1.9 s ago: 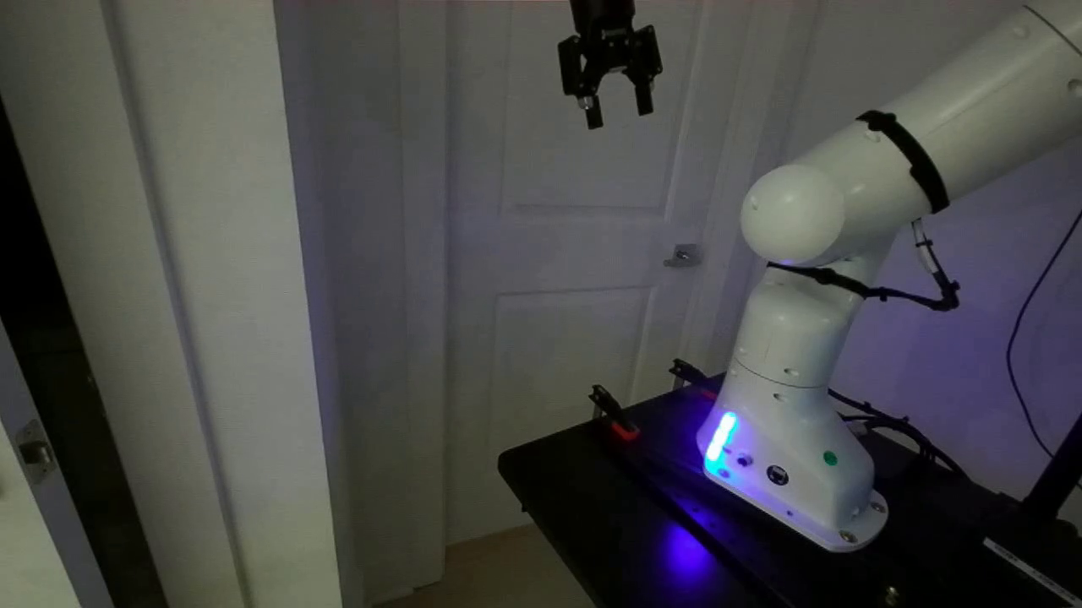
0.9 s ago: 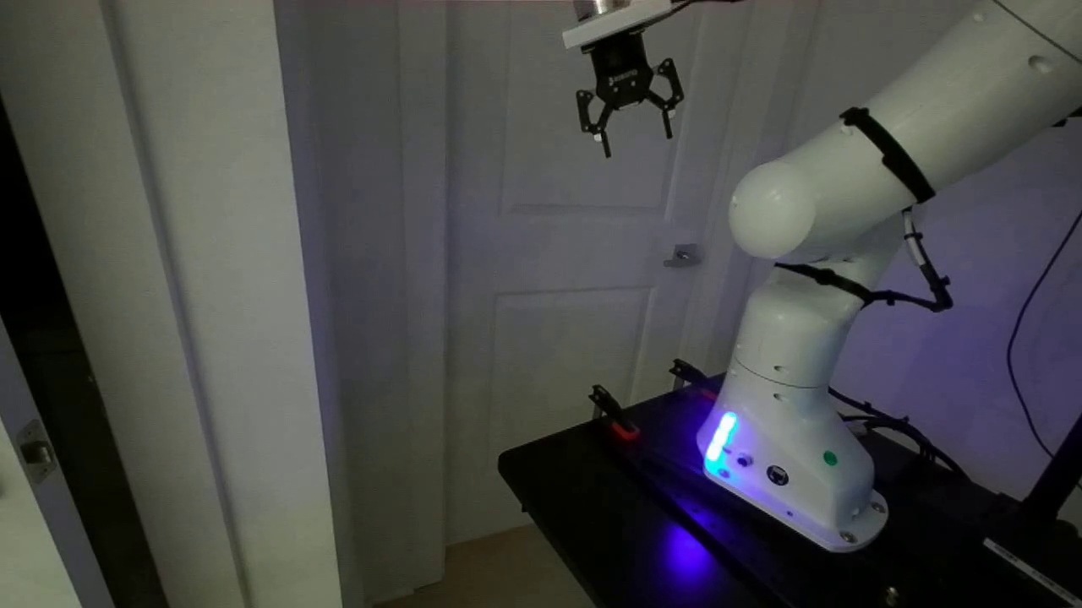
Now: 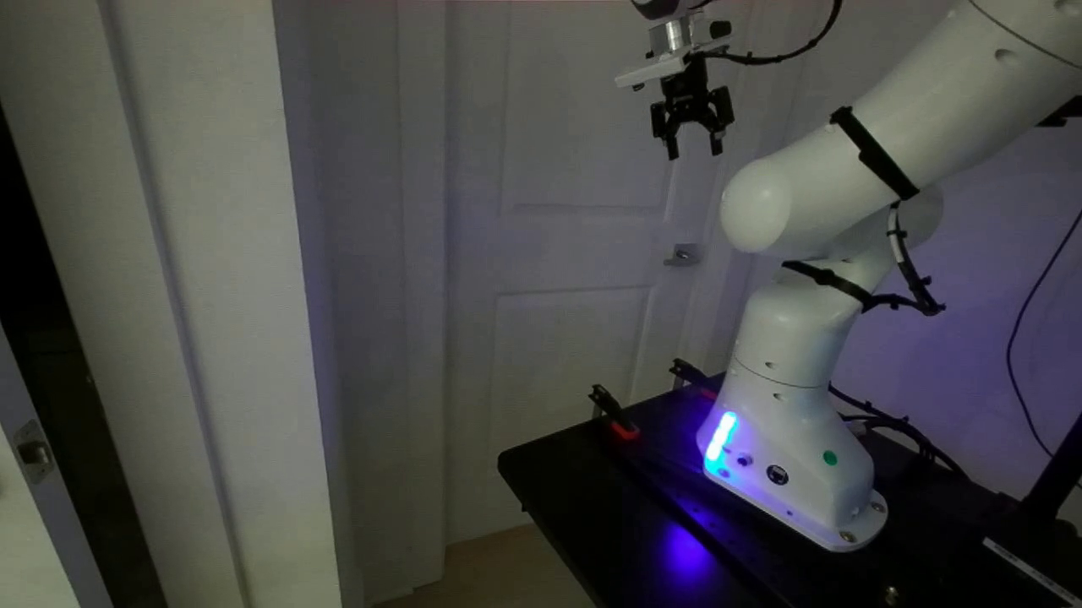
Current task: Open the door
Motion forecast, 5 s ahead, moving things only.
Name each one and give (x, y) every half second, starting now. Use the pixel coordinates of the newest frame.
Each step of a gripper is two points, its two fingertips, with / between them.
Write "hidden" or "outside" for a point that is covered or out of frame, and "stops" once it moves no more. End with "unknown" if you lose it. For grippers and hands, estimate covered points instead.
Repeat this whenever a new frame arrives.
gripper: (715, 157)/(674, 160) (726, 170)/(694, 166) (721, 192)/(693, 185) (719, 218)/(693, 208) (702, 230)/(679, 217) (693, 243)/(670, 230) (693, 257)/(670, 245) (692, 270)/(670, 259) (693, 278)/(670, 267) (690, 278)/(672, 269) (678, 274)/(673, 272)

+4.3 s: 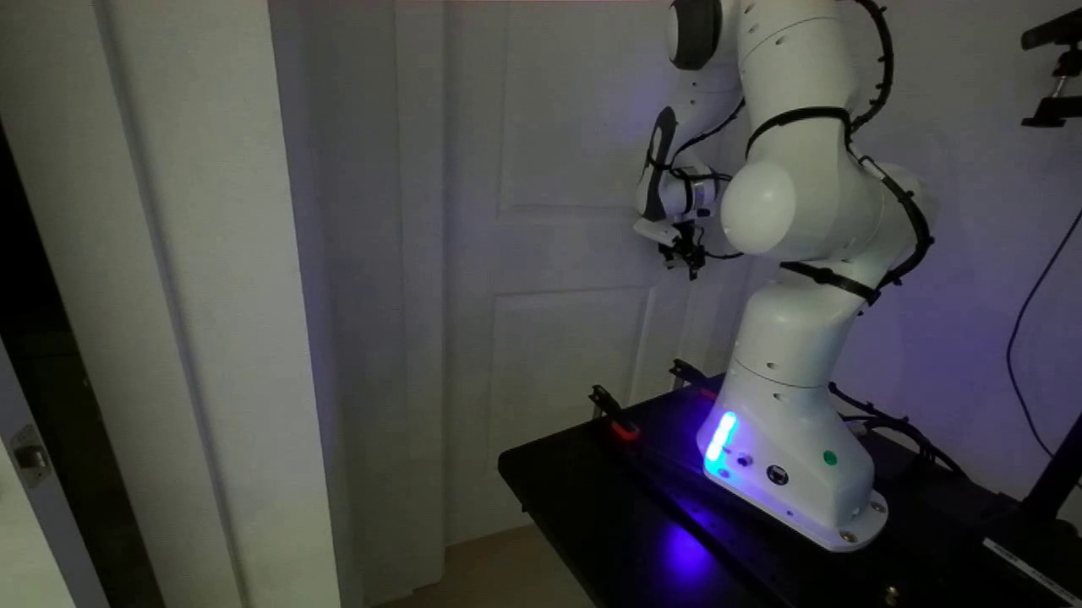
gripper: (693, 279)/(672, 269) (682, 275)/(673, 270) (678, 282)/(677, 282) (680, 283)/(680, 282) (686, 288)/(686, 288) (694, 288)/(693, 288) (697, 287)/(696, 286) (696, 289)/(695, 289) (695, 291)/(694, 290) (689, 289)/(689, 288) (680, 285)/(680, 284)

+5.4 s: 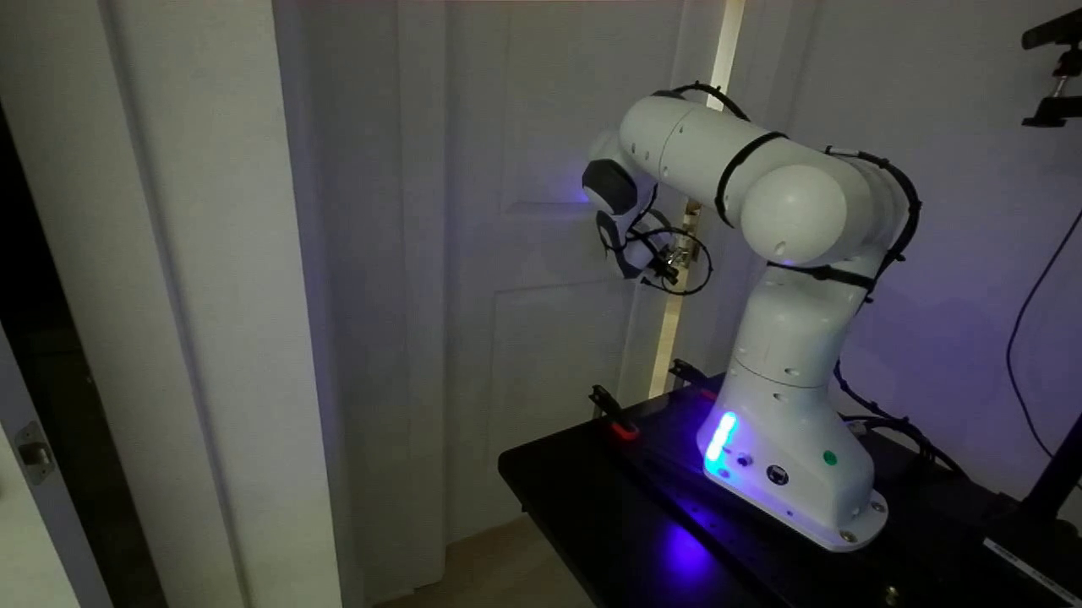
gripper: (675, 282)/(675, 282) (668, 280)/(668, 279) (656, 272)/(656, 272) (649, 267)/(646, 264) (652, 267)/(638, 257) (646, 258)/(630, 243) (641, 246)/(626, 231) (641, 232)/(624, 218) (653, 213)/(631, 204) (671, 186)/(644, 183) (674, 168)/(645, 167)

